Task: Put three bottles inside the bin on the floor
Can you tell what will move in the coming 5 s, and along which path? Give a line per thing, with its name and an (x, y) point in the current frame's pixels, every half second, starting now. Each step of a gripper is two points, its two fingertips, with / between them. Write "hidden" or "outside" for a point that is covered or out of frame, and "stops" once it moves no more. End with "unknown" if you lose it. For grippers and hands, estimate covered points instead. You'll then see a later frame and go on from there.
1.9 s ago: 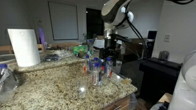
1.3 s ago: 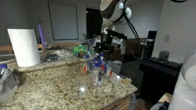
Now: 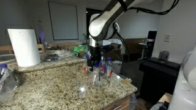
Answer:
clear water bottle with blue cap: (96, 75) (96, 72) (96, 68) (96, 54) (99, 43) (107, 43) (119, 52) (123, 65) (123, 71) (118, 71) (118, 71)
gripper: (97, 67)/(92, 71) (94, 65)/(91, 67) (95, 62)/(93, 64) (96, 47)/(93, 47) (102, 36)/(99, 35) (108, 35)/(105, 35) (121, 44)/(118, 45) (124, 59)/(121, 60) (126, 65)/(122, 65) (120, 67)/(117, 67) (120, 67)/(116, 67)

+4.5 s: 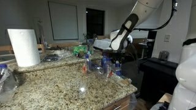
clear water bottle with blue cap: (104, 62) (104, 62) (104, 62) (104, 62) (104, 62) (100, 62) (99, 63) (99, 65) stops
gripper: (120, 67)/(116, 67) (120, 67)/(116, 67) (122, 66)/(119, 66) (124, 66)/(117, 65) (120, 63)/(112, 62) (109, 54)/(102, 53) (106, 51)/(98, 48) (103, 55)/(94, 52) (110, 51)/(101, 49) (114, 55)/(104, 55) (117, 55)/(107, 57)

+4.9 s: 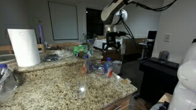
clear water bottle with blue cap: (108, 68) (108, 68) (108, 68) (108, 68) (107, 67) (113, 65) (118, 66) (121, 70) (123, 72) (121, 72) (117, 70)
gripper: (117, 54)/(107, 55) (117, 59)/(107, 61) (113, 59)/(103, 60) (110, 62)/(105, 63) (109, 60)/(105, 60) (114, 57)/(110, 57) (121, 59)/(118, 59) (125, 64)/(121, 65) (124, 67)/(121, 67) (122, 68)/(119, 68) (118, 66)/(115, 66)

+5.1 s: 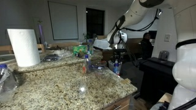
clear water bottle with blue cap: (116, 69) (118, 73) hidden hidden hidden hidden hidden hidden hidden hidden hidden
clear water bottle with blue cap: (87, 64) (87, 64) (87, 64) (87, 64) (87, 64) (87, 64) (83, 66) (77, 68) (72, 70) (73, 71) (74, 71)
gripper: (118, 67)/(115, 67) (120, 68)/(117, 69) (121, 69)/(117, 69) (120, 65)/(112, 66) (109, 60)/(101, 59) (98, 58)/(89, 57) (93, 58)/(84, 57) (87, 52)/(78, 51) (92, 56)/(84, 55) (94, 65)/(86, 65) (93, 65)/(85, 66)

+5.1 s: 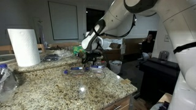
clear water bottle with blue cap: (95, 69) (95, 70) (96, 70) (94, 71) (93, 72) (93, 73) (94, 73) (94, 68) (100, 58) (111, 57) (116, 60)
gripper: (93, 66)/(85, 67) (94, 68)/(86, 69) (95, 67)/(87, 68) (94, 68)/(86, 69) (93, 69)/(84, 71) (90, 69)/(84, 71) (90, 70)/(87, 71) (91, 66)/(88, 66) (96, 53)/(93, 54) (109, 54)/(106, 55) (115, 55)/(112, 55)

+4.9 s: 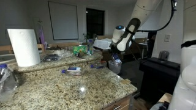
clear water bottle with blue cap: (116, 60) (118, 62) (118, 68) (121, 72) (120, 74) (119, 75) (117, 75) (120, 75) stops
gripper: (114, 55)/(112, 55) (117, 55)/(114, 55) (117, 61)/(114, 61) (121, 64)/(118, 64) (122, 66)/(119, 66) (119, 69)/(117, 68) (120, 67)/(117, 67) (123, 68)/(120, 68) (125, 68)/(122, 68) (121, 69)/(118, 69) (120, 66)/(117, 66)

